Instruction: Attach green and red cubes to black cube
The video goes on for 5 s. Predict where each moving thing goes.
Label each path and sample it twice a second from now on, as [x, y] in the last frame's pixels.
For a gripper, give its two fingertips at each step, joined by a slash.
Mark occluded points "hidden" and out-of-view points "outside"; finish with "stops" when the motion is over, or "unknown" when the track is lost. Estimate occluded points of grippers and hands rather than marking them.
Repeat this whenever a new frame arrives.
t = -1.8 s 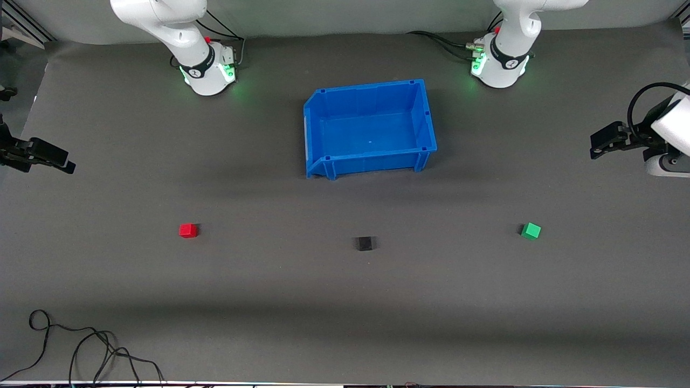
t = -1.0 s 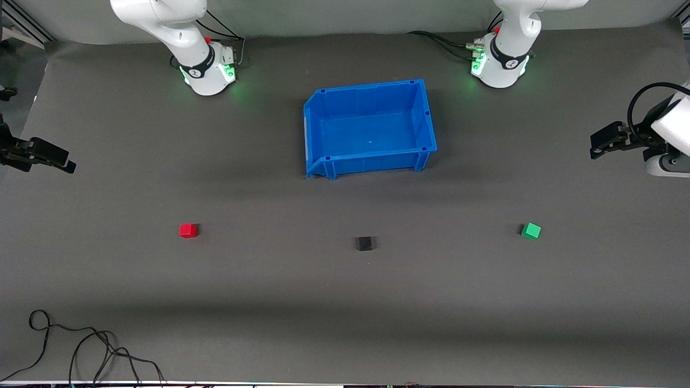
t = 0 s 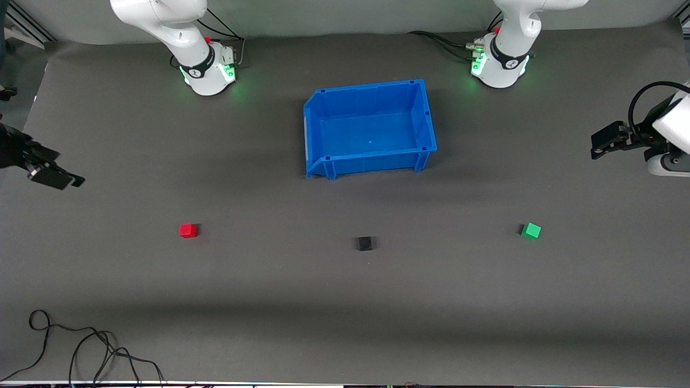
red cube: [189, 231] [189, 231] [189, 231] [189, 231] [188, 231] [188, 232] [188, 234] [199, 240] [229, 251] [268, 257] [307, 258]
robot's left gripper: [594, 156]/[643, 158] [600, 158]/[649, 157] [599, 173]/[622, 142] [597, 190]/[597, 150] [578, 219]/[571, 183] [552, 234]/[553, 203] [538, 243]/[543, 215] [533, 248]/[538, 220] [533, 247]/[538, 225] [532, 241]/[534, 231] [536, 248]/[537, 237]
robot's right gripper: [58, 158]/[81, 182] [111, 182]/[123, 213] [141, 202]/[148, 232] [168, 218]/[171, 247] [176, 221]/[178, 248] [181, 221]/[182, 247] [184, 227]/[185, 242] [193, 231]/[194, 242] [225, 244]/[224, 257] [266, 258]/[265, 271] [305, 252]/[304, 266]

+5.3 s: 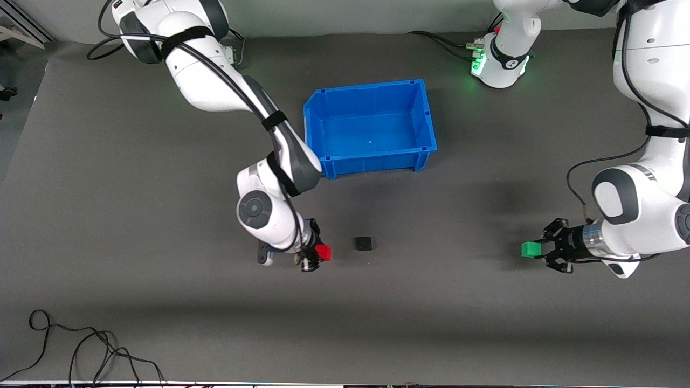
red cube: [323, 252] [336, 243] [341, 238] [343, 239] [348, 241] stops
green cube: [532, 249] [478, 249] [436, 248] [410, 248] [389, 243] [378, 241] stops
robot's left gripper: [535, 257]/[535, 245] [482, 255]/[479, 243] [439, 255]/[437, 243] [413, 254]/[411, 242] [389, 248]/[387, 237] [382, 245]/[379, 234] [381, 248]/[377, 233] [395, 262]/[389, 234] [456, 266]/[461, 235] [510, 245]/[535, 222] [579, 192]/[617, 184]
robot's right gripper: [321, 247]/[320, 260] [334, 237]/[334, 249] [338, 233]/[338, 245] [339, 234]/[339, 246] [345, 234]/[344, 246] [348, 238]/[347, 250] [349, 236]/[347, 253] [338, 240]/[333, 271] [278, 225]/[277, 262] [181, 195]/[189, 234] [93, 179]/[108, 214]

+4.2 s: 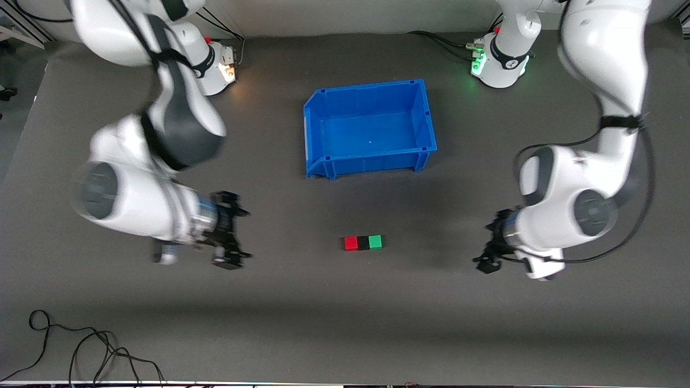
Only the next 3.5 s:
robot's left gripper: [477, 261]/[489, 230] [533, 228]/[562, 210] [588, 174]/[630, 169] [598, 145]/[648, 148] [589, 147]/[638, 150] stops
robot's right gripper: [244, 216]/[246, 255] [149, 189]/[160, 227] [67, 176]/[85, 206] [40, 179]/[71, 194] [40, 194]/[78, 199] [32, 186]/[70, 189] [27, 178]/[66, 181] [36, 174]/[76, 175]

